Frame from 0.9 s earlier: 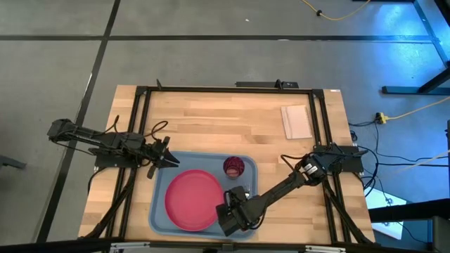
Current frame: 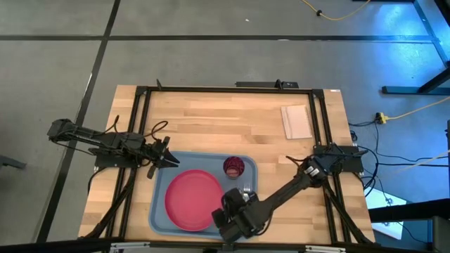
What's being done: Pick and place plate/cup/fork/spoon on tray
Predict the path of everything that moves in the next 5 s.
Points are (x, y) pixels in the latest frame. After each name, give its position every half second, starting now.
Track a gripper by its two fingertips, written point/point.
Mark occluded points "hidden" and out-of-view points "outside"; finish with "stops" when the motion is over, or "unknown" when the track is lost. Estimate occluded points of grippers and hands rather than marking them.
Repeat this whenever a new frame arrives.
robot's right gripper: (228, 201)/(229, 201) (222, 215)/(223, 214) (204, 248)/(204, 247) (206, 250)/(205, 249) (223, 244)/(222, 244) (250, 216)/(249, 215) (266, 198)/(265, 198) (276, 183)/(275, 182) (280, 177)/(279, 176) (283, 170)/(283, 170) (285, 160)/(285, 160)

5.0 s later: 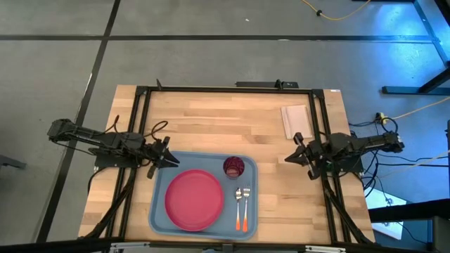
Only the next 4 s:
robot's left gripper: (180, 164)/(179, 166) (180, 164)/(179, 166) (180, 164)/(178, 166) (181, 150)/(180, 153) (182, 142)/(182, 144) stops

